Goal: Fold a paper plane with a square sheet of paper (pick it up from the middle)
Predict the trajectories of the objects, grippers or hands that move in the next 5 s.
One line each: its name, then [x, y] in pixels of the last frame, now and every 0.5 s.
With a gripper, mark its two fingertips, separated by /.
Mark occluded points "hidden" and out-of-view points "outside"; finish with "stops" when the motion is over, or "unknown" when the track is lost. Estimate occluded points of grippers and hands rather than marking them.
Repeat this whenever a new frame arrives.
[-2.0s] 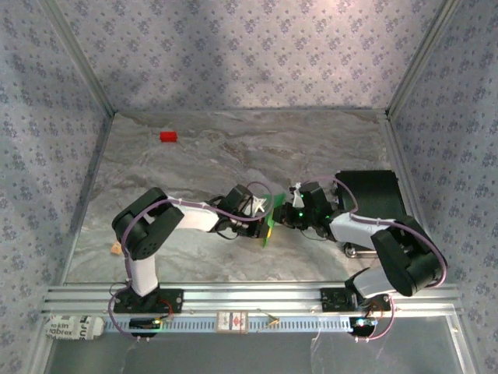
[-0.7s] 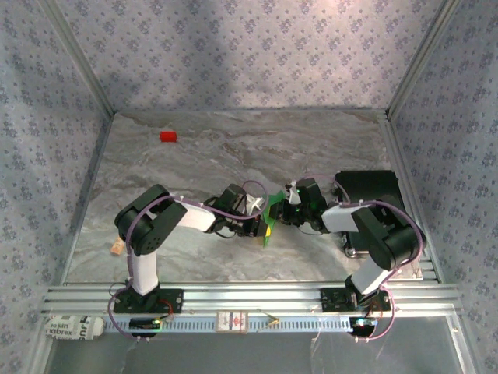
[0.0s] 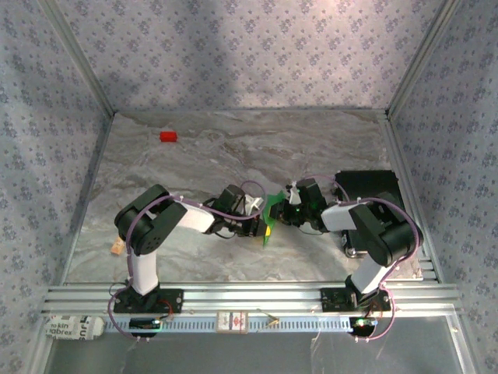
robot's left gripper: [268, 234]/[268, 234] [267, 233]/[267, 233] [267, 233]/[267, 233] [267, 233]/[267, 233] [266, 234]/[267, 233] [264, 236]/[265, 235] [264, 237]/[265, 237] [263, 238]/[265, 238] [262, 241]/[263, 240] stops

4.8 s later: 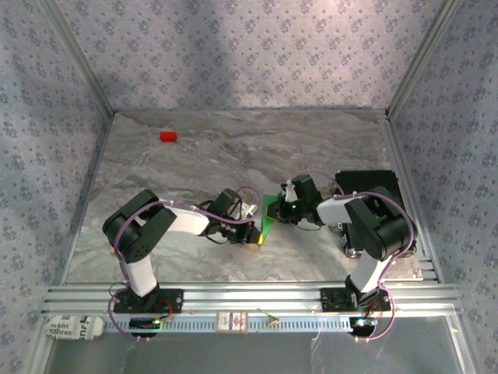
robot's left gripper: [261, 243]/[261, 243] [260, 245]/[260, 245] [259, 245]/[260, 245] [255, 249]/[257, 248] [268, 228]/[269, 228] [274, 227]/[274, 227] [270, 234]/[270, 234] [266, 237]/[266, 237] [261, 240]/[261, 240] [260, 238]/[260, 238] [266, 239]/[266, 239]

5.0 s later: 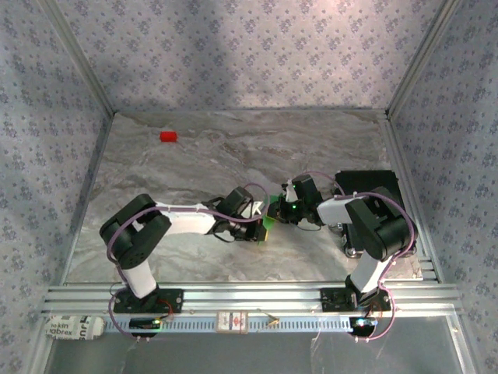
robot's left gripper: [266, 239]/[266, 239] [258, 245]/[258, 245] [258, 238]/[258, 238] [270, 223]/[270, 223] [266, 228]/[266, 228] stops
robot's right gripper: [267, 214]/[268, 215] [267, 214]/[268, 215] [267, 214]/[268, 215] [267, 214]/[268, 215] [268, 214]/[269, 215] [276, 207]/[277, 208] [270, 213]/[272, 214] [278, 208]/[280, 209] [283, 198]/[285, 200] [277, 205]/[278, 206] [282, 201]/[284, 202]

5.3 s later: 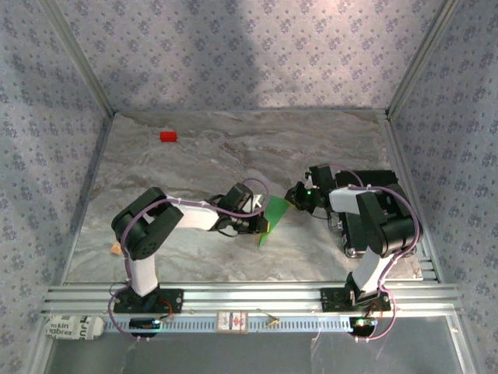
robot's right gripper: [286, 198]/[288, 200] [293, 193]/[295, 195] [284, 193]/[285, 194] [271, 221]/[272, 221] [273, 223]/[274, 223] [271, 218]/[271, 218] [280, 213]/[280, 213] [274, 206]/[275, 206] [276, 212]/[276, 212] stops

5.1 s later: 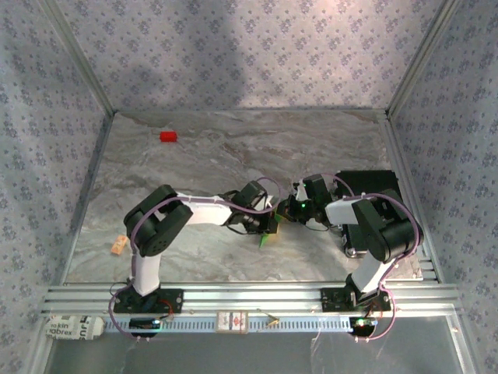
green paper plane: [273, 216] [273, 216] [272, 216] [272, 216] [273, 215] [274, 215] [275, 214] [273, 213] [272, 211] [245, 205] [235, 206]
robot's left gripper: [276, 233]/[277, 232] [269, 237]/[270, 237] [261, 243]/[262, 243] [252, 246]/[253, 246] [257, 226]/[261, 224] [260, 226]/[264, 225] [263, 226]/[266, 225] [266, 228]/[270, 228] [266, 225]/[266, 225] [238, 213]/[238, 213] [232, 219]/[232, 219]
robot's right gripper: [276, 212]/[276, 212] [276, 212]/[276, 212] [276, 212]/[276, 212] [276, 211]/[277, 212] [282, 214]/[286, 216] [279, 222]/[282, 224] [276, 226]/[279, 227] [275, 229]/[277, 230] [276, 227]/[278, 229] [275, 218]/[278, 220] [271, 218]/[274, 219]

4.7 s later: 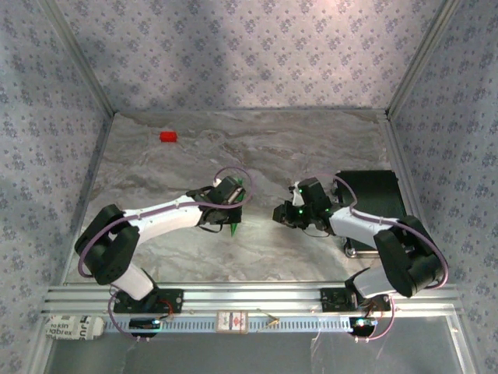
robot's left gripper: [234, 215]/[234, 215] [232, 220]/[233, 220] [232, 222]/[234, 222] [233, 225]/[235, 225] [235, 225]/[238, 225] [234, 224]/[241, 225] [233, 224]/[241, 224] [232, 224]/[241, 223] [228, 210]/[241, 209] [151, 192]/[179, 186] [135, 193]/[163, 189]
robot's right gripper: [272, 217]/[275, 218] [271, 218]/[274, 219] [271, 218]/[274, 219] [271, 218]/[274, 219] [271, 218]/[274, 219] [274, 214]/[277, 215] [278, 215]/[281, 216] [281, 212]/[284, 214] [296, 197]/[305, 199] [340, 180]/[364, 183] [337, 176]/[358, 177]

